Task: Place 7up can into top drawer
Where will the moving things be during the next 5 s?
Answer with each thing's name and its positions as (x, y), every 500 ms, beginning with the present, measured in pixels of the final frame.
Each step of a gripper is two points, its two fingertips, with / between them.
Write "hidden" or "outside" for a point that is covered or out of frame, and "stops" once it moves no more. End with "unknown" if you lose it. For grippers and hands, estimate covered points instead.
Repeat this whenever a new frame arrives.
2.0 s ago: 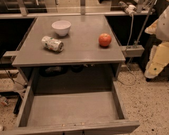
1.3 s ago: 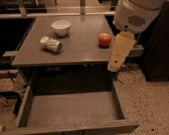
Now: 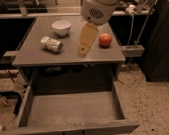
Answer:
robot gripper with yellow fingers: (81, 56)/(91, 20) (72, 48)/(85, 19) (67, 43)/(81, 21) (62, 46)/(78, 25) (57, 48)/(76, 28) (53, 50)/(74, 31) (48, 50)/(71, 32) (45, 50)/(68, 33) (44, 49)/(67, 32) (44, 49)/(67, 33) (46, 51)/(68, 35)

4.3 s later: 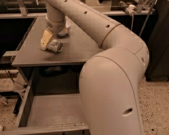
silver 7up can: (52, 45) (52, 45) (52, 45) (53, 44) (54, 42) (54, 42) (56, 40) (65, 44) (73, 54) (77, 62) (78, 64)
robot gripper with yellow fingers: (43, 49)/(66, 32) (45, 50)/(68, 35) (46, 52)/(69, 36) (50, 51)/(67, 40) (54, 51)/(64, 43) (55, 50)/(65, 42) (58, 49)/(67, 40) (66, 54)/(76, 45) (74, 66)/(84, 55) (78, 75)/(88, 64) (79, 78)/(89, 66)

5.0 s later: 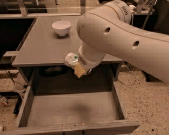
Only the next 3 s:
silver 7up can: (78, 64) (78, 80) (77, 90) (76, 98) (75, 102) (75, 104) (75, 106)
robot gripper with yellow fingers: (79, 78)/(89, 66) (77, 93)/(86, 82) (75, 102)/(84, 92) (74, 109)/(82, 99) (73, 112)/(81, 102) (72, 114)/(81, 104) (72, 116)/(81, 106)

